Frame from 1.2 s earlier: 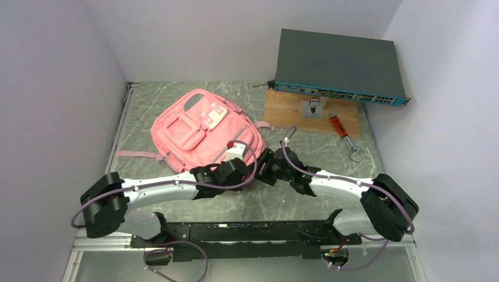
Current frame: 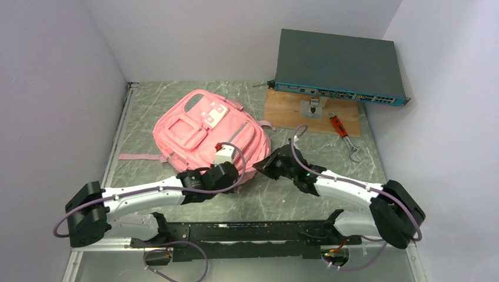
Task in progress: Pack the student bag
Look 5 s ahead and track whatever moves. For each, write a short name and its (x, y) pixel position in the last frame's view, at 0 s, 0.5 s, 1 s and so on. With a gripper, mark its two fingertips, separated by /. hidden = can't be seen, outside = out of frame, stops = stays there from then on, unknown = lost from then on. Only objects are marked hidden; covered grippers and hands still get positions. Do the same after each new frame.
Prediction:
pink backpack: (212, 135) (218, 136) (218, 136) (219, 138) (218, 138) (211, 133) (184, 112) (182, 105) (193, 107) (191, 122) (191, 122)
robot's left gripper: (231, 181)/(231, 181) (197, 179)/(197, 179) (182, 173)/(198, 170) (223, 156)/(242, 167) (254, 163)/(266, 174) (247, 152)/(247, 152) (185, 87)/(185, 87) (178, 58)/(178, 58) (179, 62)/(179, 62) (167, 84)/(173, 83) (148, 74)/(174, 74)
robot's right gripper: (255, 165)/(255, 165) (264, 159)/(265, 159) (262, 159)/(265, 162) (275, 149)/(291, 151) (299, 151)/(314, 156) (300, 154)/(316, 159) (296, 153)/(312, 158) (295, 153)/(311, 158) (291, 151)/(306, 157) (287, 153)/(302, 158) (287, 153)/(302, 158)

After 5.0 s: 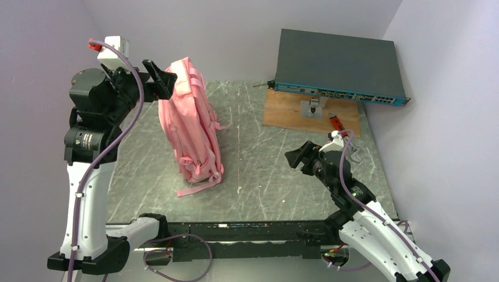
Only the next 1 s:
robot's left gripper: (149, 74)/(175, 74) (99, 91)/(135, 91) (96, 103)/(130, 104)
robot's right gripper: (287, 153)/(302, 158) (295, 131)/(318, 133) (343, 107)/(372, 110)

